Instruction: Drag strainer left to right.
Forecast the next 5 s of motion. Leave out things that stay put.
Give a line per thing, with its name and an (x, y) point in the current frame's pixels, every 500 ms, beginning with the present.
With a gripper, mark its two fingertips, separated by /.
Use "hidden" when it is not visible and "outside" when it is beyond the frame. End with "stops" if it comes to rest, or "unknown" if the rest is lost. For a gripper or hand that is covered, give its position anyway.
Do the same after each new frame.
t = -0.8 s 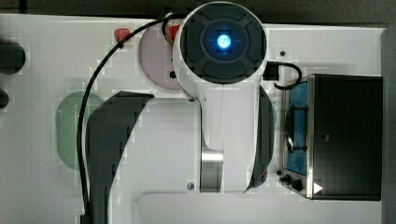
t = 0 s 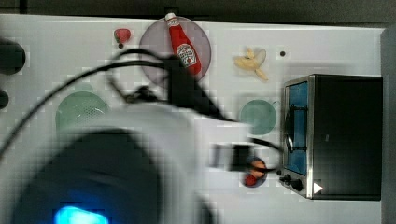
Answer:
green oval strainer: (85, 131) (85, 131) (85, 131) (85, 130) (86, 130) (86, 130) (96, 131) (120, 132) (145, 130) (173, 132) (190, 132)
gripper: (188, 147)/(155, 107) (71, 164)/(46, 129) (44, 161)/(33, 128) (79, 154)/(78, 126) (104, 147)/(106, 122) (105, 142)/(105, 117) (113, 141)/(115, 116) (140, 146)/(143, 122) (166, 142)/(166, 117) (195, 146)/(195, 122) (209, 142)/(207, 118)

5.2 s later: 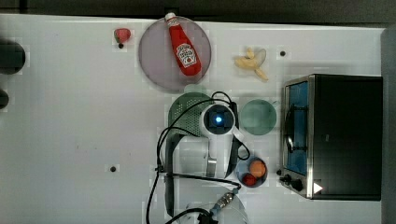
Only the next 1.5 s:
green oval strainer: (194, 131) (204, 132) stops
gripper: (214, 142)/(212, 117) (223, 144)/(219, 120) (200, 135)/(187, 108) (201, 153)/(173, 125)

